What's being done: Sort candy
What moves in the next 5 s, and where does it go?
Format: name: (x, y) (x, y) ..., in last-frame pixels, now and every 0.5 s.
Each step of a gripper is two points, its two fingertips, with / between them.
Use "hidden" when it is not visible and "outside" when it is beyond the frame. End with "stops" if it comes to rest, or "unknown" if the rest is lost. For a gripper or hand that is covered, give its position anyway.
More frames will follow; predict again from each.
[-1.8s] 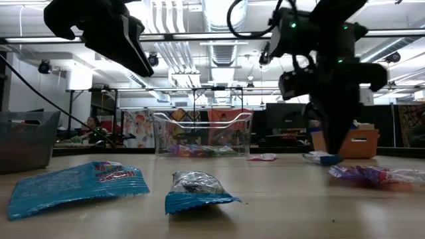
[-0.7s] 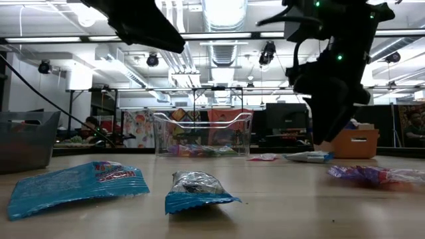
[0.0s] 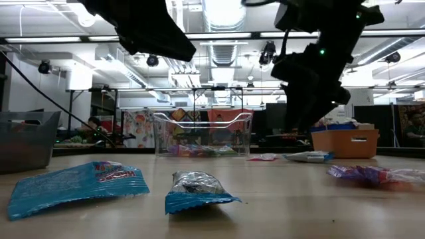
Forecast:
silver-wrapped snack bar: (307, 157) (306, 157) (299, 152) (297, 139) (315, 155) (314, 155) (314, 155) (313, 155) (313, 154) (315, 155) (317, 156)
robot's left gripper: (190, 58)/(193, 54) (192, 62)/(195, 58) (192, 62)/(194, 58) (192, 62)/(194, 58) (192, 62)/(194, 59) (192, 67)/(195, 64) (193, 67)/(195, 65) stops
robot's right gripper: (287, 130)/(300, 131) (304, 162)/(314, 156) (306, 160)/(307, 160) (294, 120)/(294, 120) (330, 103)/(330, 103) (302, 105)/(302, 105) (318, 149)/(319, 149) (327, 160)/(328, 160) (307, 144)/(307, 143) (318, 161)/(318, 161) (334, 142)/(335, 142)

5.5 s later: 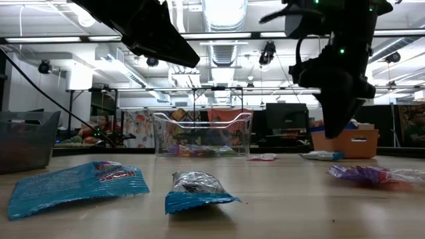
silver-wrapped snack bar: (317, 156) (317, 156) (317, 157) (323, 158) (325, 159) (325, 158) (314, 145) (298, 101) (325, 117) (336, 124) (337, 125)
robot's right gripper: (329, 137)/(332, 137) (324, 156)/(329, 152) (325, 164)/(329, 160) (326, 139)/(328, 135) (334, 152)/(323, 148) (330, 168)/(327, 167) (315, 149)/(315, 149) (297, 103)/(297, 103) (329, 111)/(329, 111) (327, 123)/(334, 121) (274, 101)/(278, 104)

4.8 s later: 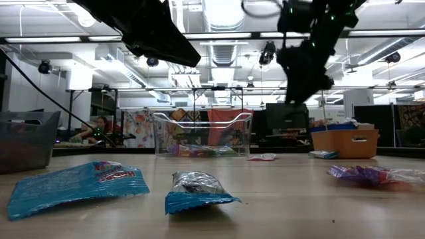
red candy packet: (263, 157) (263, 157) (262, 157) (261, 151) (285, 146) (301, 151) (302, 161) (279, 133) (249, 96) (222, 60) (206, 43)
robot's left gripper: (196, 64)/(198, 61) (196, 63)/(198, 60) (196, 63)/(198, 61) (196, 63)/(198, 61) (196, 63)/(198, 61) (184, 61)/(185, 59) (183, 61)/(182, 61) (185, 62)/(184, 62) (196, 42)/(192, 33) (184, 43)/(186, 35) (191, 34)/(195, 26)
robot's right gripper: (288, 104)/(295, 107) (274, 123)/(277, 124) (256, 150)/(261, 147) (260, 165)/(260, 165) (301, 147)/(301, 147) (301, 129)/(306, 132) (292, 153)/(310, 154) (291, 165)/(302, 164) (271, 139)/(272, 139) (205, 39)/(205, 39) (200, 42)/(201, 42)

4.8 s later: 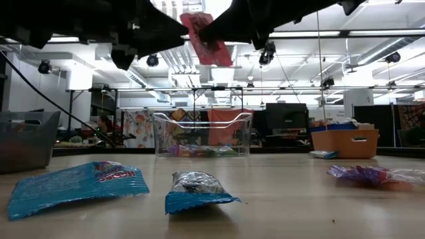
red candy packet: (207, 39) (205, 48) (152, 47) (100, 45) hidden hidden hidden hidden hidden hidden hidden
blue Haribo packet: (76, 187) (76, 187) (76, 187) (76, 187) (76, 187) (76, 187) (76, 187) (76, 187) (77, 183) (93, 156) (157, 89)
robot's left gripper: (184, 41)/(187, 33) (202, 31)/(206, 24) (203, 21)/(203, 21) (126, 34)/(126, 34) (4, 71)/(3, 71) (4, 79)/outside (106, 16)/outside (117, 93)/(84, 86) (107, 164)/(73, 179) (85, 183)/(83, 184) (153, 80)/(153, 80)
robot's right gripper: (204, 37)/(204, 37) (199, 44)/(199, 44) (201, 44)/(204, 47) (215, 39)/(220, 47) (215, 42)/(220, 50) (237, 64)/(242, 72) (307, 66)/(303, 81) (402, 62)/(379, 80) outside/(407, 73) (423, 55)/(393, 75) (367, 62)/(351, 72)

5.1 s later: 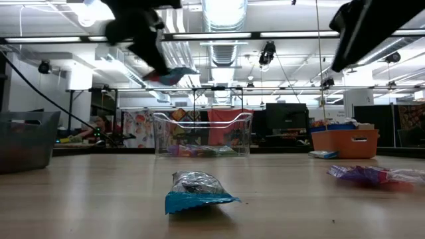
blue Haribo packet: (170, 76) (197, 96) (193, 123) (184, 145) stops
robot's left gripper: (165, 75)/(165, 75) (196, 94)/(196, 94) (187, 119)/(187, 119) (184, 113)/(186, 114) (206, 76)/(207, 75) (199, 70)/(199, 70) (183, 51)/(183, 49) (182, 27)/(181, 23) (182, 28)/(181, 24) (182, 26)/(182, 23) (193, 23)/(193, 19)
robot's right gripper: (351, 63)/(339, 71) (332, 80)/(325, 85) (319, 76)/(316, 83) (334, 77)/(331, 89) (389, 85)/(392, 98) (317, 103)/(327, 107) (322, 124)/(316, 120) (325, 148)/(316, 141) (323, 156)/(321, 154) (305, 134)/(305, 134) (308, 101)/(312, 103)

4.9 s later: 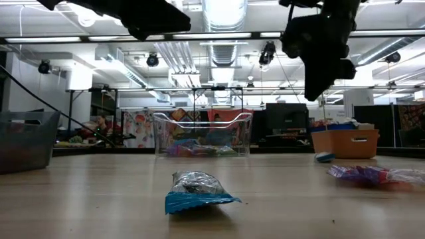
blue and white snack bar: (324, 157) (324, 157) (320, 157) (315, 153) (307, 103) (335, 125) stops
robot's left gripper: (189, 26)/(188, 22) (193, 27)/(193, 23) (193, 29)/(193, 25) (193, 28)/(193, 24) (192, 29)/(193, 24) (192, 29)/(194, 23) (194, 32)/(195, 25) (201, 54)/(199, 46) (171, 75)/(166, 71) (171, 73)/(167, 68) (182, 75)/(179, 69)
robot's right gripper: (308, 99)/(310, 100) (318, 133)/(333, 131) (314, 165)/(330, 161) (315, 158)/(317, 157) (303, 107)/(305, 107) (334, 122)/(337, 121) (322, 125)/(332, 123) (304, 95)/(311, 97) (386, 106)/(362, 110) outside/(420, 154) outside

